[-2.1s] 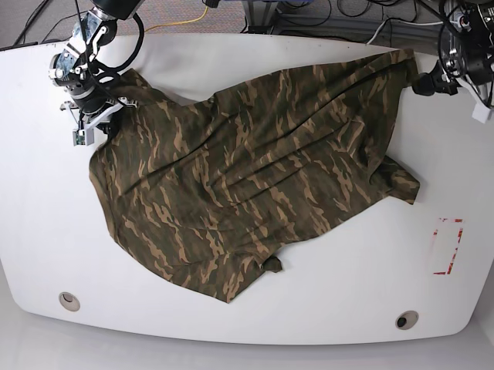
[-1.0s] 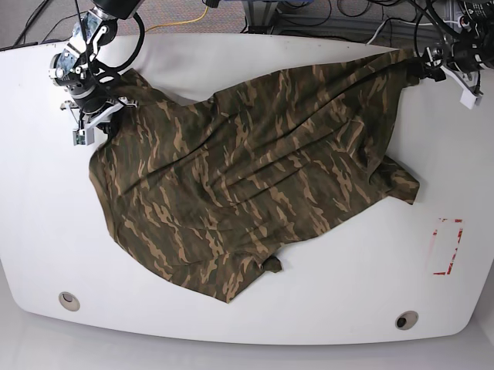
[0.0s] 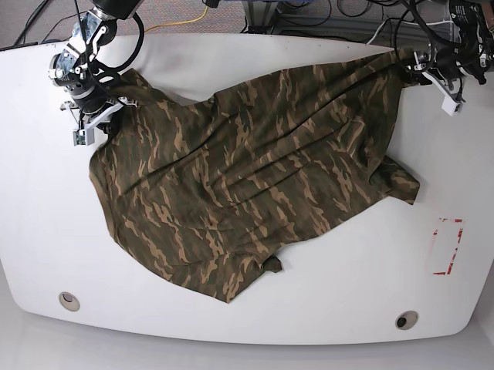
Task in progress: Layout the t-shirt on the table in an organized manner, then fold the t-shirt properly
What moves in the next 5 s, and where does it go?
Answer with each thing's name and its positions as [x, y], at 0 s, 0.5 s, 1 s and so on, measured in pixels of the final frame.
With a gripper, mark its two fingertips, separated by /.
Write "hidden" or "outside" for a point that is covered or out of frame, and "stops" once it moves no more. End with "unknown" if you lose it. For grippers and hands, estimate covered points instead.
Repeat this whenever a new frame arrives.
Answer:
camouflage t-shirt: [244, 171] [244, 171] [244, 171] [243, 173] [240, 179] [236, 189] [240, 192] [242, 188] stops
robot's left gripper: [413, 81]/[404, 82] [413, 80]/[408, 80] [409, 80]/[409, 80] [406, 105]/[406, 105] [427, 141]/[427, 141] [455, 201]/[454, 201] [450, 265]/[449, 265] [425, 205]/[419, 201] [395, 122]/[386, 117] [362, 88]/[353, 86] [326, 87]/[318, 88]
robot's right gripper: [114, 132]/[113, 132] [114, 132]/[113, 132] [114, 132]/[113, 132] [108, 139]/[107, 139] [92, 171]/[91, 171] [80, 204]/[79, 204] [65, 262]/[64, 262] [69, 245]/[67, 245] [80, 227]/[79, 228] [89, 212]/[88, 212] [92, 211]/[90, 212]

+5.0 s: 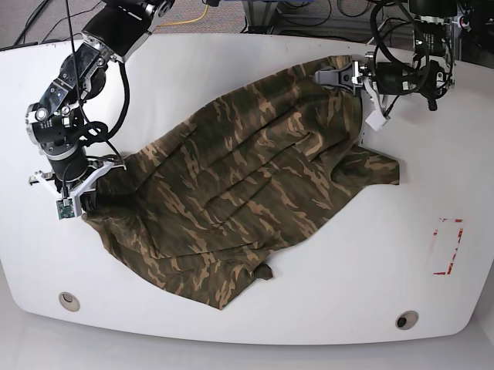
camouflage t-shirt: [242, 185] [242, 185] [242, 185] [242, 185] [240, 184] [239, 183] [234, 189] [225, 201] [206, 222] [218, 277] [230, 329]
robot's left gripper: [326, 87]/[318, 88] [327, 90]/[316, 90] [330, 93]/[320, 93] [335, 91]/[324, 90] [322, 87]/[310, 87] [316, 82]/[315, 82] [319, 88]/[319, 88] [327, 151]/[326, 151] [341, 242]/[341, 241] [368, 351]/[367, 351] outside
robot's right gripper: [92, 211]/[90, 212] [89, 210]/[87, 210] [89, 210]/[88, 210] [89, 210]/[88, 210] [89, 210]/[88, 210] [89, 210]/[88, 210] [89, 210]/[87, 210] [78, 235]/[77, 235] [55, 288]/[54, 288] [40, 350]/[38, 350] outside

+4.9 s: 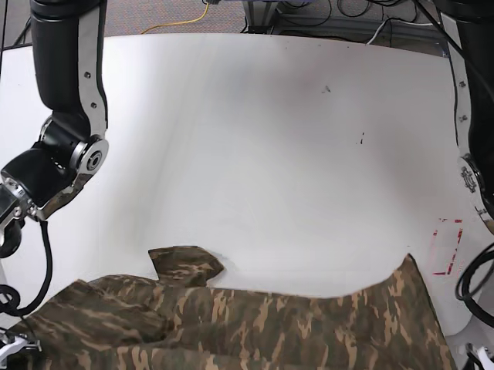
camouflage t-shirt: [230, 328] [228, 335] [244, 312] [235, 230] [249, 180] [253, 168] [252, 159] [251, 153] stops
robot's left gripper: outside outside outside [448, 253]/[448, 253] [442, 162]/[442, 162] [447, 125]/[447, 125] [447, 123]/[447, 123] [447, 137]/[446, 137] [419, 142]/[419, 141] [381, 158]/[380, 158] [374, 151]/[373, 151]
robot's right gripper: outside outside [14, 332]/[12, 333] [41, 222]/[40, 222] [65, 160]/[64, 160] [73, 126]/[72, 127] [73, 119]/[72, 119] [82, 116]/[76, 119] [86, 119]/[42, 131] [131, 169]/[86, 183] [163, 169]/[162, 169]

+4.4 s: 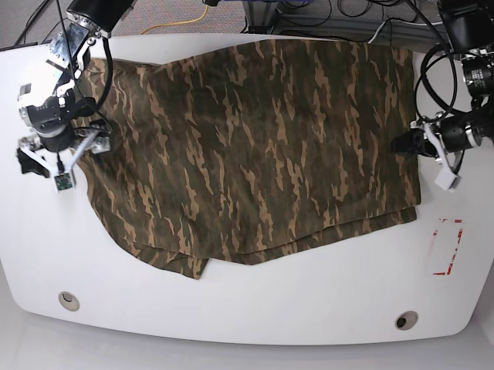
camouflage t-shirt: [250, 153] [250, 153] [250, 153] [248, 156] [241, 169] [233, 181] [244, 182] [249, 182] stops
robot's left gripper: [389, 158]/[389, 157] [374, 159]/[374, 158] [371, 144]/[370, 144] [370, 157]/[369, 157] [347, 187]/[347, 187] [360, 196]/[359, 196] [382, 190]/[382, 190] [402, 200]/[401, 200] [413, 200]/[413, 200] [442, 183]/[442, 182] [449, 180]/[449, 179]
robot's right gripper: [107, 167]/[61, 177] [158, 172]/[158, 172] [170, 157]/[168, 158] [171, 160]/[169, 160] [174, 180]/[172, 181] [158, 195]/[156, 196] [158, 188]/[157, 188] [147, 213]/[140, 216] [134, 171]/[93, 177] [118, 124]/[80, 122] [109, 106]/[74, 99]

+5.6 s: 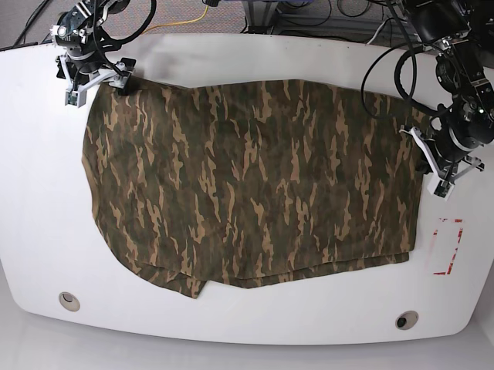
robot's left gripper: [417, 173]/[417, 173] [407, 170]/[406, 170] [406, 170]/[406, 170] [392, 162]/[392, 162] [392, 158]/[391, 158] stops
robot's right gripper: [122, 94]/[89, 87] [119, 97]/[104, 94] [106, 92]/[103, 92] [125, 144]/[122, 145] [175, 191]/[155, 194] [157, 171]/[115, 178] [151, 144]/[112, 152] [141, 147]/[123, 150] [132, 144]/[131, 144] [146, 140]/[116, 146] [160, 143]/[130, 151]

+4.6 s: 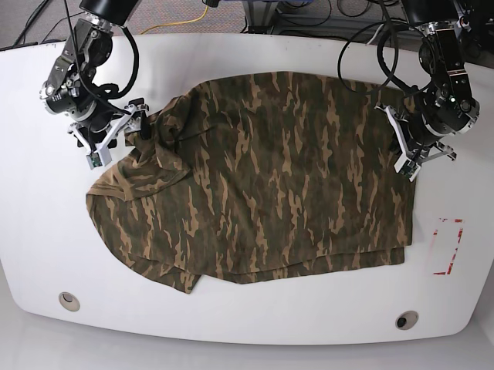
robot's right gripper: [146, 141]/[117, 147] [159, 142]/[130, 151] [150, 144]/[138, 147] [155, 134]/[152, 135] [158, 133]/[147, 136] [147, 150]/[120, 157] [148, 139]/[122, 145] [155, 131]/[134, 137] [158, 147]/[133, 154] [161, 141]/[135, 148] [167, 127]/[142, 134]

